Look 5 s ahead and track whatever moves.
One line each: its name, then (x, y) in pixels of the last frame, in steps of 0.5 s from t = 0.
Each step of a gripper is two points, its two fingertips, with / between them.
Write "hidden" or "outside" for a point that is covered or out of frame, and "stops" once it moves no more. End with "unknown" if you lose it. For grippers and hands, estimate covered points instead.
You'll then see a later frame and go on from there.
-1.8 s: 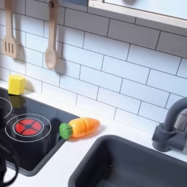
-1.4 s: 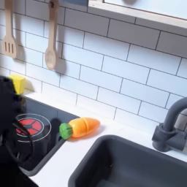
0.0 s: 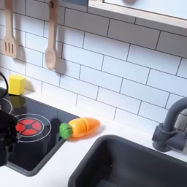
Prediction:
gripper: outside/(4, 158) outside outside outside outside outside outside outside outside outside outside

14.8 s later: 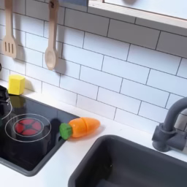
green block: (0, 123) (2, 129) (5, 128) (8, 128) (8, 129) (8, 131) (8, 131) (8, 133) stops
gripper: outside outside/(2, 119) (1, 123)/(12, 126) (8, 119)/(19, 122) (7, 121)/(18, 123) (7, 121)/(18, 124) (7, 121)/(17, 124) (7, 124)/(18, 127) (2, 126)/(22, 131) (4, 122)/(26, 127) (2, 106)/(23, 109)

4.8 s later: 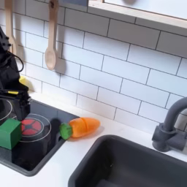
gripper: (1, 111)/(23, 115) outside/(21, 101) outside/(15, 96) outside/(10, 95) outside/(7, 99) outside/(3, 106) outside outside outside outside/(7, 129) outside/(14, 126)

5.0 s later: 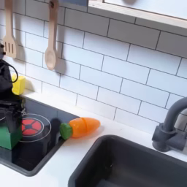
green block: (9, 134) (9, 134) (9, 134) (9, 134) (8, 134) (7, 134) (7, 134) (7, 133) (7, 130) stops
gripper: outside/(14, 126) outside/(14, 123) outside/(14, 125) outside/(16, 128) outside/(16, 128) outside/(12, 128) (0, 126)/(11, 128) outside/(9, 126) outside/(10, 123) outside/(15, 125) outside/(15, 126)

